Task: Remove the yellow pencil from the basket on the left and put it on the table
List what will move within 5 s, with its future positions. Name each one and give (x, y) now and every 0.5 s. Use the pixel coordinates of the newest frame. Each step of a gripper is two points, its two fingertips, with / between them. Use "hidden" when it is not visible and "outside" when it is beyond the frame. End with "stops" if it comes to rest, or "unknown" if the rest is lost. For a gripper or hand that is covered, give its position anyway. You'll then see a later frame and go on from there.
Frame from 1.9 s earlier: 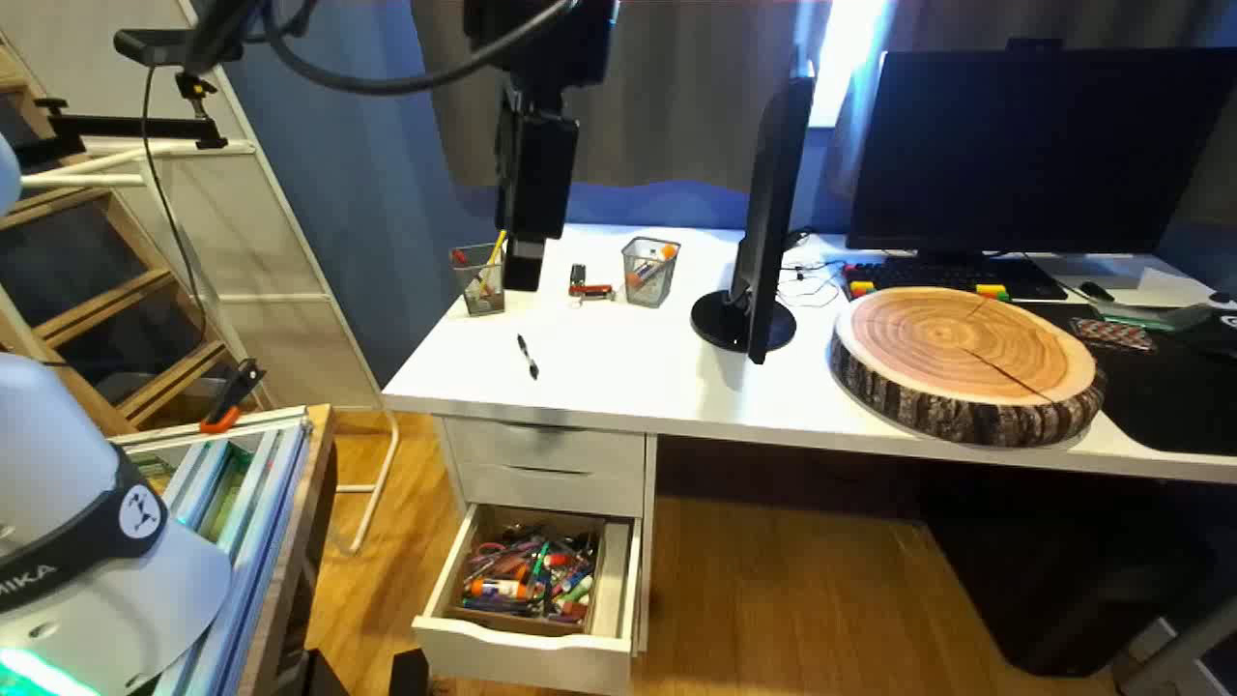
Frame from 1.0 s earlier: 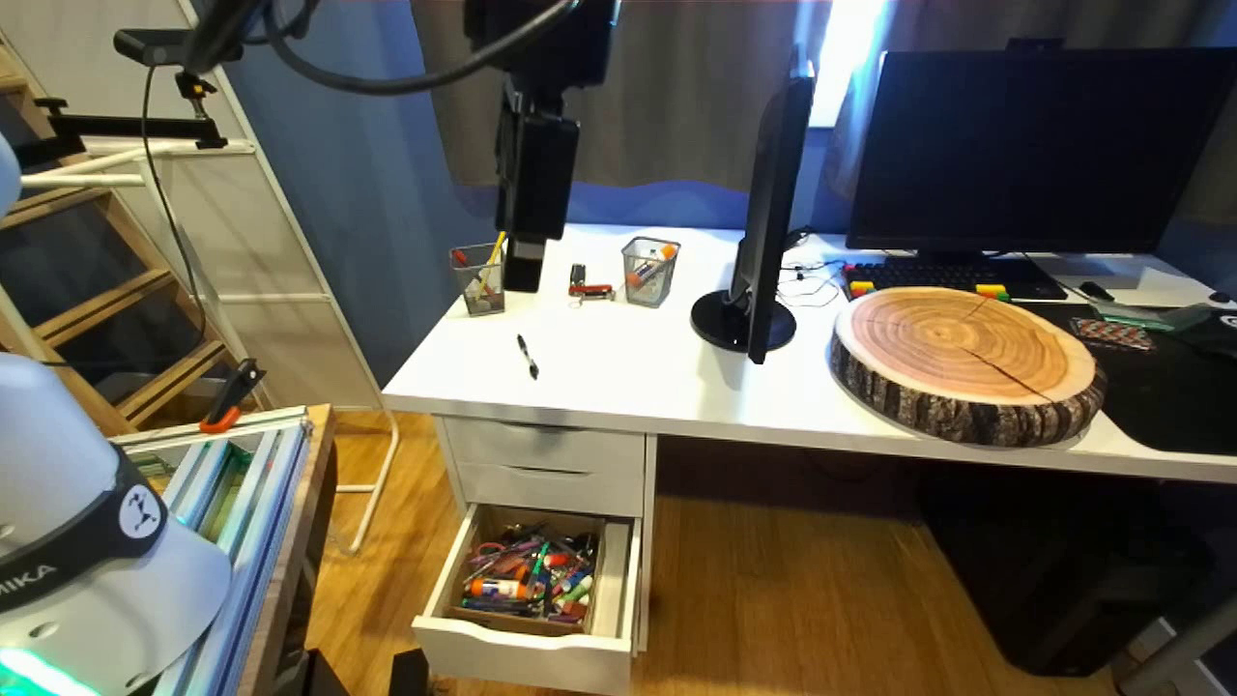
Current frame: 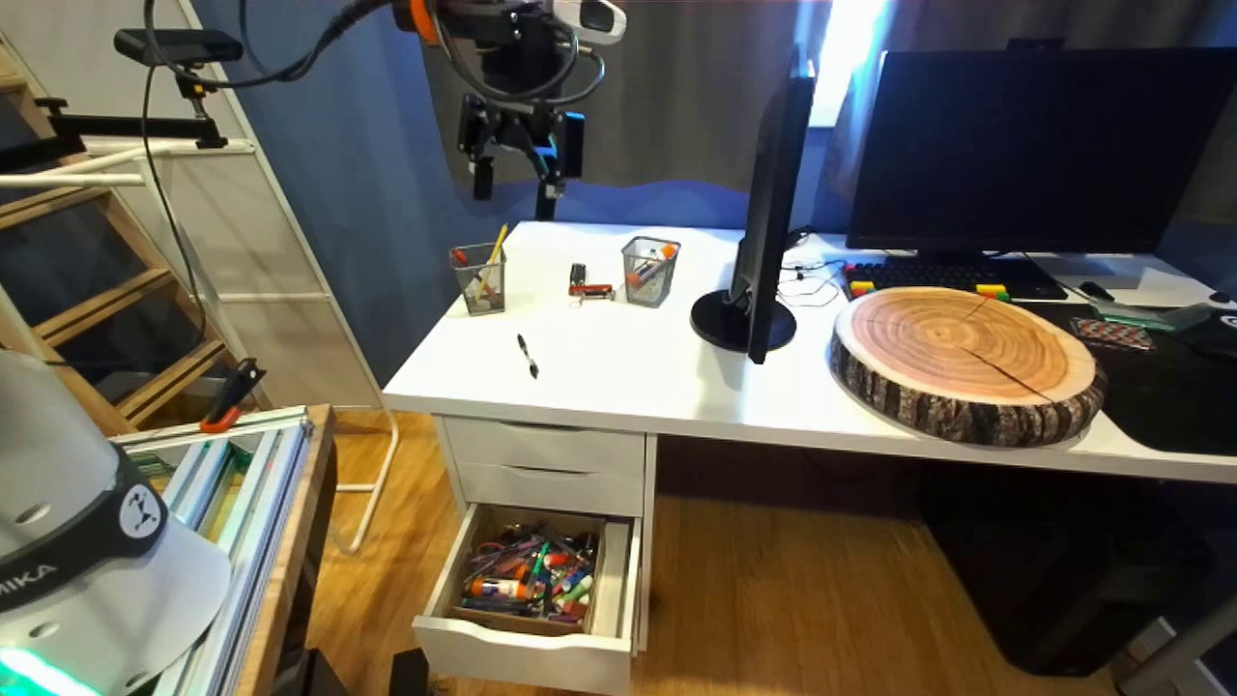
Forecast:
gripper: (546, 218)/(489, 201) (537, 227)/(476, 215) (540, 227)/(479, 215) (556, 207)/(496, 201) (557, 193)/(502, 189) (528, 200)/(477, 194) (531, 202)/(480, 197) (531, 219)/(484, 209) (534, 229)/(490, 217) (527, 234)/(490, 222) (518, 235)/(504, 230)

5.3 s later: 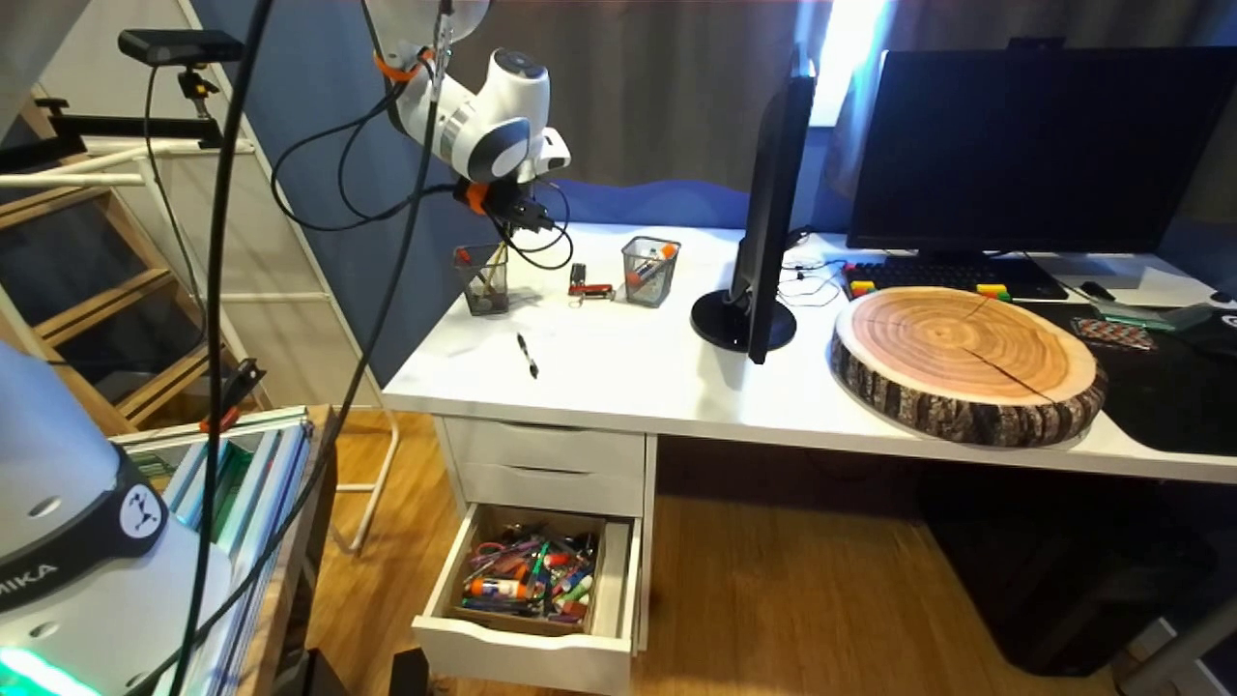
yellow pencil: (493, 265) (496, 250) (498, 234) (496, 208) (496, 197) (501, 226) (506, 255) (500, 280) (491, 296) (481, 310) (479, 319)
gripper: (514, 233)/(509, 232) (514, 229)/(510, 228) (515, 202)/(511, 201) (510, 168)/(505, 167) (504, 144)/(499, 143) (507, 171)/(502, 171) (516, 217)/(511, 216) (517, 243)/(512, 243) (508, 257)/(504, 256) (509, 274)/(504, 272) (509, 283)/(502, 280)

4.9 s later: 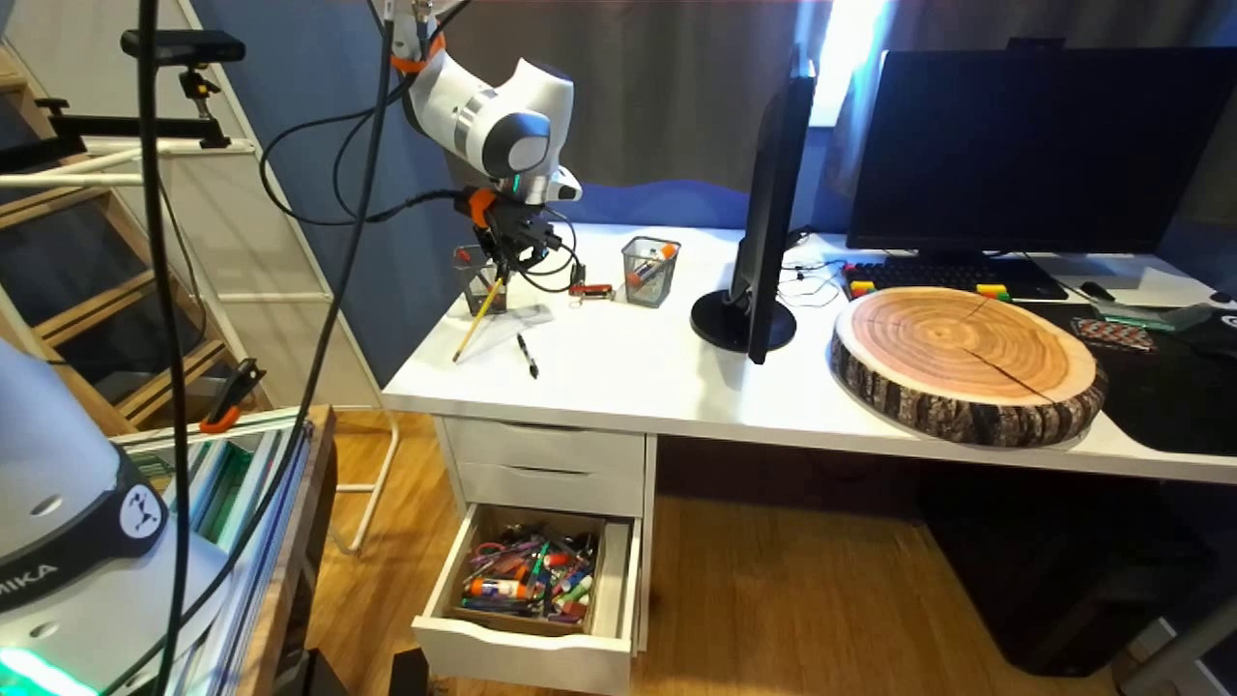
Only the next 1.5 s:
gripper: (509, 282)/(503, 279) (519, 285)/(492, 272) (534, 254)/(488, 237) (519, 207)/(466, 194)

